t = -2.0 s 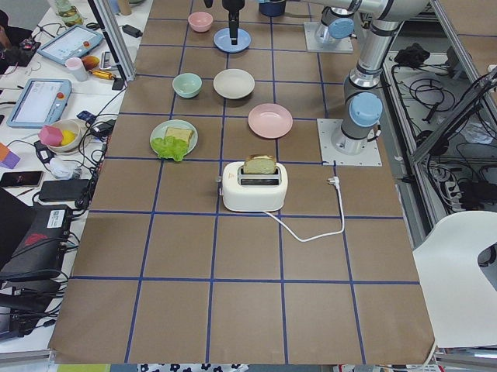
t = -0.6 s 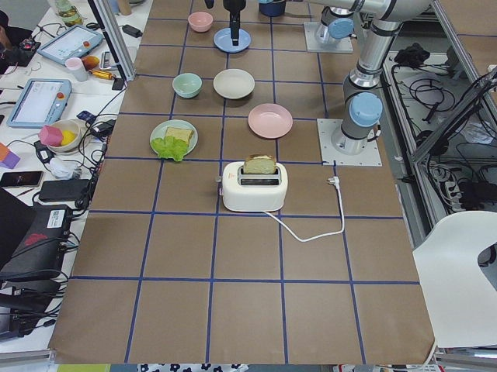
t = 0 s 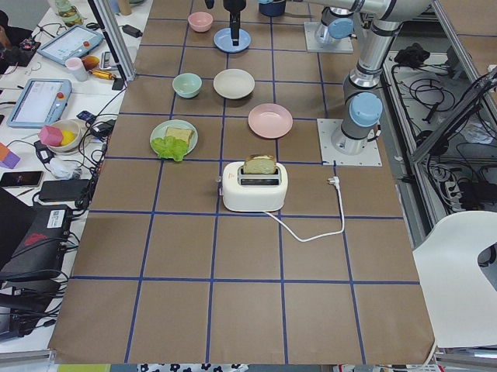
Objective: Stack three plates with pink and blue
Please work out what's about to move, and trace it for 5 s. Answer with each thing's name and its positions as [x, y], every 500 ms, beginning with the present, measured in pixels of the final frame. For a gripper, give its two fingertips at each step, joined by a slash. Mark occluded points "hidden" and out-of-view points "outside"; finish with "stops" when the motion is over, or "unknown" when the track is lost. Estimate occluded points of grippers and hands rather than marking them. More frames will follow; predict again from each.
robot's left gripper: [236, 47]/[236, 31] [236, 46]/[236, 31] [237, 48]/[237, 33] [237, 49]/[237, 34] [237, 49]/[238, 34] [240, 55]/[240, 40] [247, 74]/[247, 60] [258, 96]/[257, 82] [267, 109]/[267, 95] [268, 114]/[268, 101] [267, 111]/[267, 108]
robot's right gripper: outside outside [229, 7]/outside [232, 20]/[235, 11] [231, 29]/[234, 20] [230, 35]/[233, 26] [231, 35]/[232, 30] [233, 33]/[233, 32] [236, 31]/[236, 30] [235, 30]/[235, 29] [233, 24]/[233, 24]

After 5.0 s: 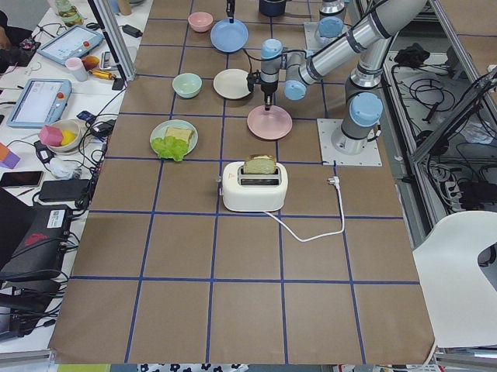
pink plate: [269, 122] [257, 105] [244, 88] [234, 75] [234, 77] [234, 80] stops
blue plate: [229, 35] [229, 32] [228, 28] [228, 26] [228, 25] [228, 25] [228, 27] [230, 46] [229, 61] [229, 72] [229, 76]
robot's left gripper: [267, 110]/[267, 108] [250, 95]/[249, 94] [232, 70]/[232, 69] [234, 58]/[234, 57] [235, 61]/[235, 61] [232, 64]/[233, 58] [231, 59]/[233, 47] [241, 52]/[244, 39] [243, 56]/[244, 42] [242, 57]/[242, 42] [237, 56]/[236, 40]
robot's right gripper: [232, 24]/[233, 23] [231, 20]/[231, 20] [232, 17]/[232, 16] [231, 15]/[231, 15] [231, 15]/[231, 15] [231, 15]/[231, 14] [232, 15]/[232, 15] [236, 31]/[236, 30] [234, 52]/[234, 51] [235, 61]/[235, 61] [235, 65]/[235, 65]

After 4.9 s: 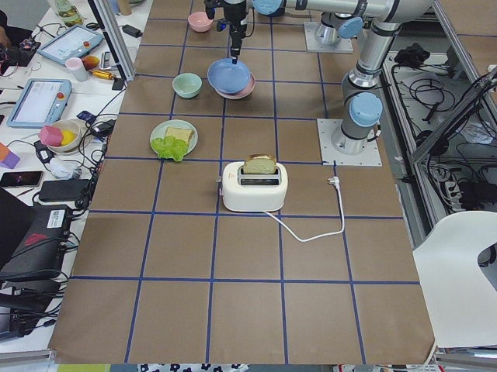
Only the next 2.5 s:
robot's right gripper: [235, 65]/[236, 64] [235, 65]/[236, 64] [234, 63]/[236, 61] [224, 45]/[227, 41] [220, 13]/[222, 6] outside

